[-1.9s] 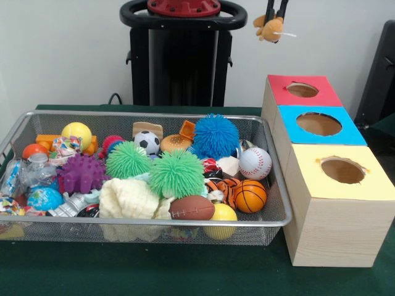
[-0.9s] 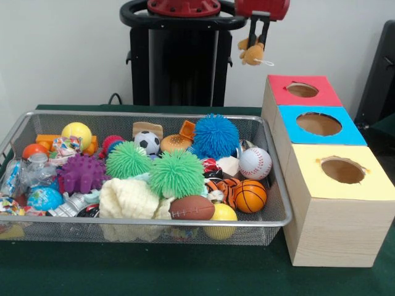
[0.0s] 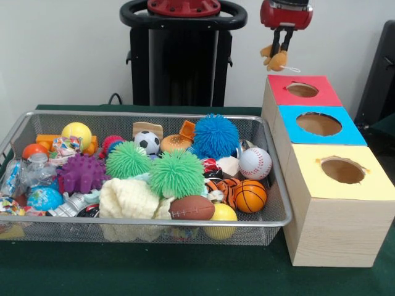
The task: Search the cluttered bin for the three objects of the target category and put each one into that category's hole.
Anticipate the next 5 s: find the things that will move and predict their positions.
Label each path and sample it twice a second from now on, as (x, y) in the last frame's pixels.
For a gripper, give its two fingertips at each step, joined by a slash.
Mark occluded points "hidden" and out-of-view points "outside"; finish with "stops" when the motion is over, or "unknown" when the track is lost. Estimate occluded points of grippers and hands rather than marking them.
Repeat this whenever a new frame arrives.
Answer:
small tan teddy bear: (274, 57) (279, 64) (286, 66) (293, 66) (294, 64) (293, 64) (293, 64) (294, 64) (296, 64) (299, 65) (309, 72)
gripper: (276, 60)/(276, 60) (281, 67)/(280, 67) (287, 69)/(287, 69) (296, 68)/(296, 68) (294, 65)/(294, 65) (293, 64)/(293, 64) (293, 65)/(293, 65) (295, 66)/(294, 66) (298, 66)/(297, 66) (302, 68)/(302, 68) (316, 74)/(316, 74)

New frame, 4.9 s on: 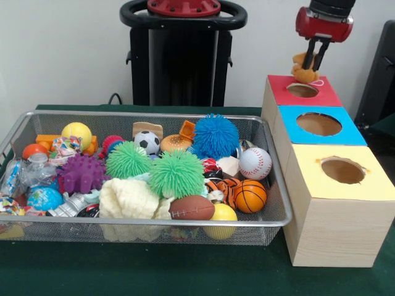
small tan teddy bear: (305, 68) (328, 84) (319, 87) (302, 83) (290, 79) (298, 78) (307, 77) (310, 75) (307, 76) (298, 78) (294, 81)
gripper: (309, 71)/(308, 71) (329, 83)/(329, 83) (322, 87)/(322, 87) (299, 81)/(299, 81) (290, 78)/(290, 78) (300, 79)/(300, 79) (309, 75)/(309, 75) (312, 74)/(312, 74) (309, 74)/(309, 74) (296, 75)/(296, 75) (294, 80)/(294, 80)

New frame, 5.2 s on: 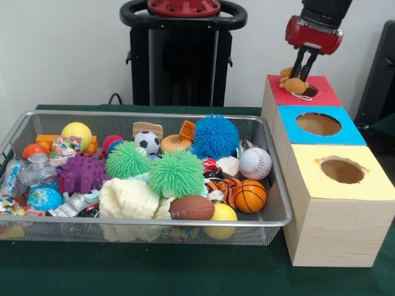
small tan teddy bear: (294, 81) (294, 81) (300, 83) (301, 83) (299, 84) (300, 87) stops
gripper: (294, 81)/(294, 81) (303, 83)/(291, 80) (319, 83)/(300, 81) (330, 78)/(311, 77) (324, 83)/(304, 81) (318, 91)/(299, 89) (318, 92)/(299, 90) (316, 87)/(297, 86) (330, 76)/(309, 75) (336, 76)/(315, 76) (322, 88)/(303, 87)

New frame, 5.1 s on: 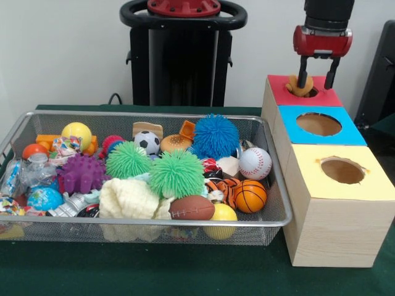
gripper: (318, 91)/(299, 90) (317, 91)/(298, 91) (312, 91)/(293, 90) (309, 86)/(290, 85) (312, 82)/(294, 82) (312, 83)/(293, 82) (315, 82)/(296, 82) (320, 80)/(302, 79) (316, 80)/(298, 79) (308, 87)/(290, 85) (299, 92)/(281, 90)

